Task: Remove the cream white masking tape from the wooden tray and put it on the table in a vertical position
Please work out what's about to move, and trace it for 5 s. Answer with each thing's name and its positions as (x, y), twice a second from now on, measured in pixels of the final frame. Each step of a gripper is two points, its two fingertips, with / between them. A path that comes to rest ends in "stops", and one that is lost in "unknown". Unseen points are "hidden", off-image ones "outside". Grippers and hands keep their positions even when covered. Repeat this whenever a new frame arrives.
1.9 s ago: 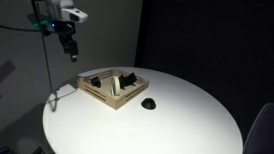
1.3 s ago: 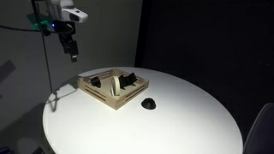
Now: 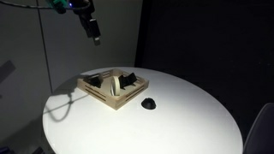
gripper: (97, 45)/(91, 38) (112, 45)/(107, 37) (119, 52)/(117, 41) (117, 54)/(117, 43) (116, 54)/(116, 43) (115, 56)/(114, 46) (116, 58)/(112, 49) (116, 60)/(106, 52) (119, 64)/(106, 55) (119, 64)/(106, 56) (117, 66)/(101, 58)

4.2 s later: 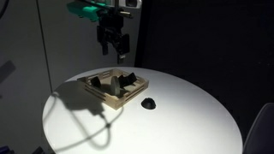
gripper: (119, 64)/(106, 56) (119, 64)/(105, 56) (118, 65)/(99, 58) (128, 68)/(105, 62) (131, 72)/(109, 69) (128, 75)/(107, 72) (127, 74)/(106, 71) (126, 76)/(106, 73) (124, 81)/(105, 80) (123, 82)/(105, 82) (119, 85)/(110, 85)

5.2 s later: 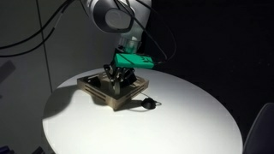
cream masking tape roll: (114, 86) (113, 85) (109, 77) (109, 64) (110, 53) (116, 52) (123, 60) (126, 72) (128, 83) (129, 86) (129, 90)
gripper: (117, 85)/(113, 85) (116, 84)/(112, 84) (112, 72)/(108, 72) (110, 58)/(106, 58) (111, 47)/(107, 47) (118, 47)/(113, 46) (123, 56)/(119, 55) (129, 69)/(125, 67) (128, 79)/(124, 77) (129, 84)/(125, 82) (132, 88)/(128, 85)

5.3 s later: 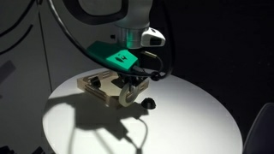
cream masking tape roll: (129, 93) (131, 100) (131, 106) (132, 107) stops
gripper: (130, 90)/(127, 88) (132, 98)/(128, 95) (133, 103)/(129, 100) (133, 104)/(129, 101) (136, 105)/(128, 100) (143, 105)/(124, 94) (144, 96)/(125, 86) (140, 82)/(121, 75) (126, 72)/(108, 65) (109, 72)/(94, 64) (98, 65)/(83, 57)

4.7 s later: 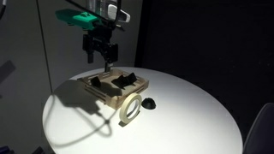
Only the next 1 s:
gripper: (107, 72)/(91, 64) (94, 60)/(80, 52) (96, 51)/(82, 46)

